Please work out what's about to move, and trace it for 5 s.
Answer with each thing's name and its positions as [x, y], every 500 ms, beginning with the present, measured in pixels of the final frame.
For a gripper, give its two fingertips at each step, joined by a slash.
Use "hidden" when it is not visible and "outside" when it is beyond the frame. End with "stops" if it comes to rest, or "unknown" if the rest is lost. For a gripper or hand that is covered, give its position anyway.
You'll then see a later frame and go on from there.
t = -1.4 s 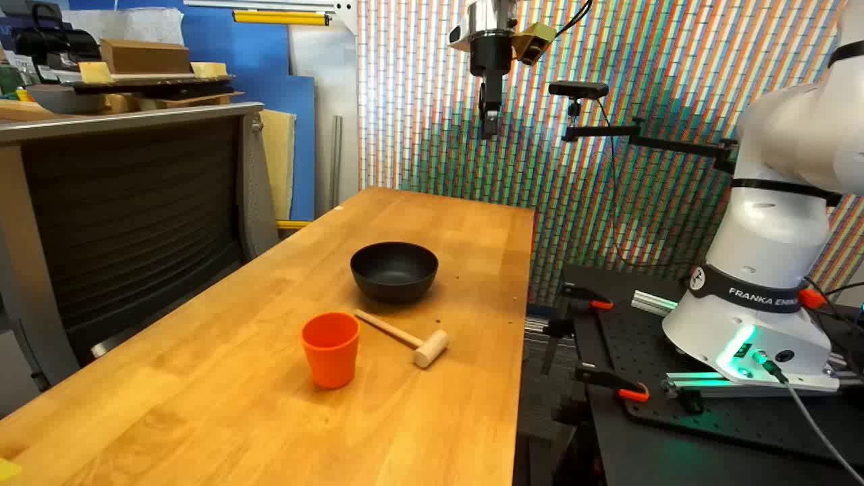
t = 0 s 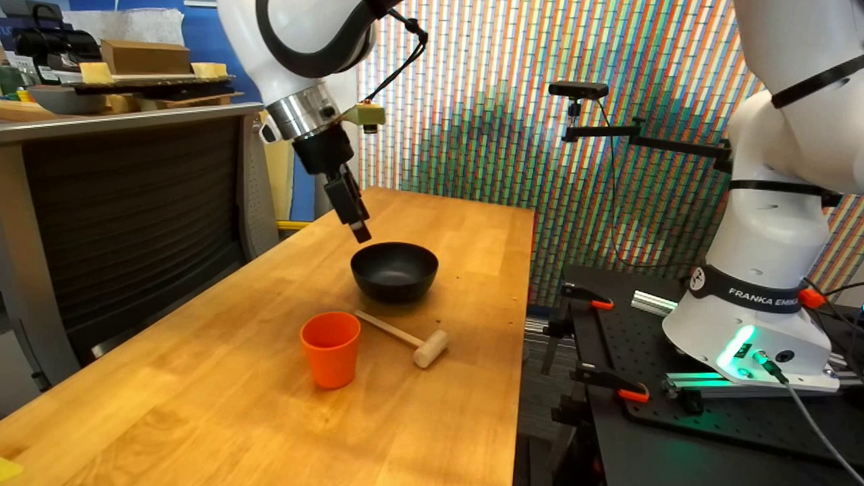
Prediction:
orange plastic cup: [331, 350] [331, 350] [331, 350] [331, 350] [330, 348] [328, 327] [323, 262] [356, 218] [387, 243] [392, 258] [387, 269]
gripper: [365, 219]/[366, 239] [332, 255]/[327, 278] [328, 284]/[319, 309] [341, 301]/[334, 325] [341, 313]/[340, 322] [341, 310]/[341, 312] [331, 235]/[331, 236] [371, 199]/[370, 200] [406, 224]/[405, 225] [404, 245]/[401, 247] [403, 211]/[392, 221]

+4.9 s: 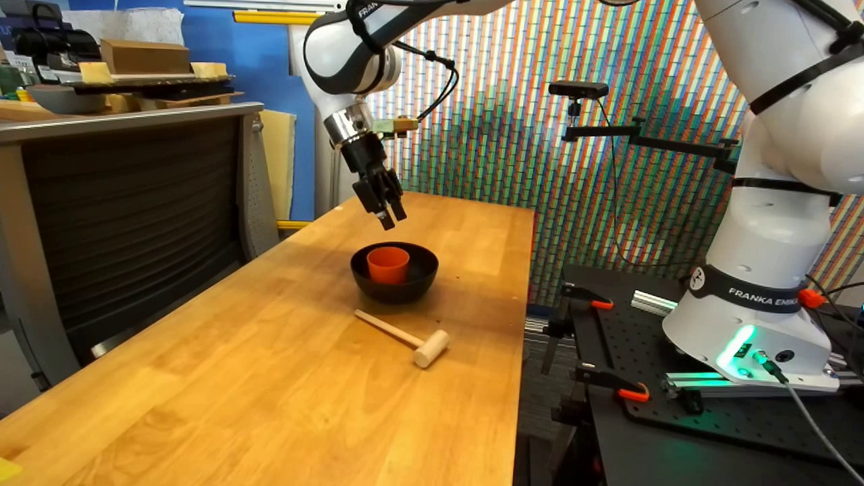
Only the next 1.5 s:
gripper: [403, 221]/[393, 229] [398, 145]/[385, 161] [422, 107]/[403, 122] unknown

